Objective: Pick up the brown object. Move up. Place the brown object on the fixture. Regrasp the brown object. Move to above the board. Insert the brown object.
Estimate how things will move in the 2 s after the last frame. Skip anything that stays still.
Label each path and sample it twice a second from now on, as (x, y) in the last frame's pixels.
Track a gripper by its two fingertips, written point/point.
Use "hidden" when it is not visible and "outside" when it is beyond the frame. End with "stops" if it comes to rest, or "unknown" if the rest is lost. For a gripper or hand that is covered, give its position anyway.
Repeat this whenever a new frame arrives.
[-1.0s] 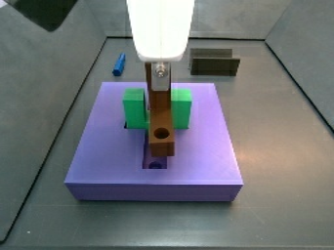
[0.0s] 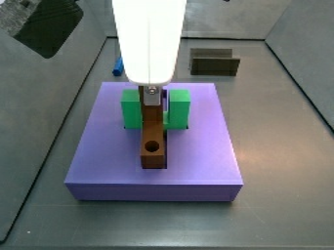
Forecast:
gripper: (152, 95)/(153, 81) (154, 93)/(155, 79) (152, 96)/(154, 81) (155, 93)/(157, 79) (159, 99)/(160, 84)

